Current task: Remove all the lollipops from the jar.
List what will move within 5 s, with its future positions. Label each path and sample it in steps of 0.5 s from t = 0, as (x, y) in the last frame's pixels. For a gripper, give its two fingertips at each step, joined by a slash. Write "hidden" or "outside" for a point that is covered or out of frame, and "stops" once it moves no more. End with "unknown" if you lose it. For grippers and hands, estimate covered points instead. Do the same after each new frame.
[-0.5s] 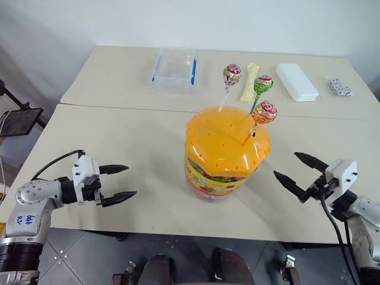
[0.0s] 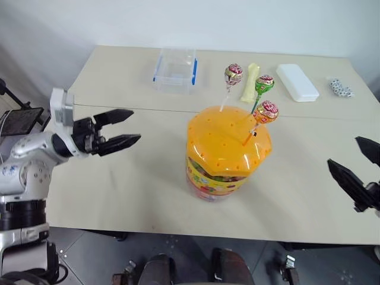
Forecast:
pink lollipop with white stick: (230, 82) (233, 81) (235, 81) (237, 80) (165, 88) (98, 136) (84, 146) (77, 158) hidden hidden hidden
green lollipop: (261, 90) (264, 90) (266, 90) (267, 90) (267, 90) (269, 91) (273, 92) (267, 90) (274, 89) (310, 84) (346, 79)
orange lollipop: (261, 118) (264, 118) (267, 118) (268, 118) (266, 119) (267, 119) (270, 117) (263, 117) (266, 118) (269, 118) (272, 118)
left gripper: (134, 112)/(141, 136) (178, 103)/(179, 126) (221, 94)/(217, 115) (243, 96)/(241, 102) (172, 102)/(171, 105) (104, 145)/(102, 147) (98, 154)/(99, 159) (101, 127)/(107, 148) (125, 104)/(121, 135) (138, 120)/(130, 153) (150, 135)/(139, 172)
right gripper: (355, 138)/(328, 160) (356, 145)/(337, 158) (356, 153)/(347, 157) (353, 157)/(347, 158) (332, 138)/(319, 167) (303, 145)/(291, 196) (302, 153)/(293, 201) (320, 113)/(307, 140) (282, 90)/(270, 113) (305, 91)/(298, 104) (328, 91)/(326, 96)

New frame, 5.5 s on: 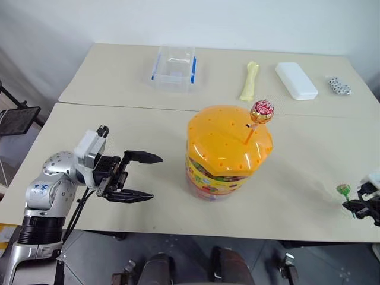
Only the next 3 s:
orange lollipop: (259, 117) (264, 117) (268, 118) (265, 118) (270, 116) (354, 103) (348, 156)
left gripper: (163, 160)/(154, 196) (163, 159)/(151, 199) (138, 121)/(133, 148) (148, 129)/(143, 160) (153, 131)/(149, 163) (164, 128)/(156, 168) (166, 153)/(160, 189)
right gripper: (344, 202)/(342, 205) (349, 186)/(331, 198) (275, 133)/(271, 177) (253, 125)/(250, 159) (246, 126)/(245, 137) (339, 103)/(338, 106) (342, 161)/(341, 164)

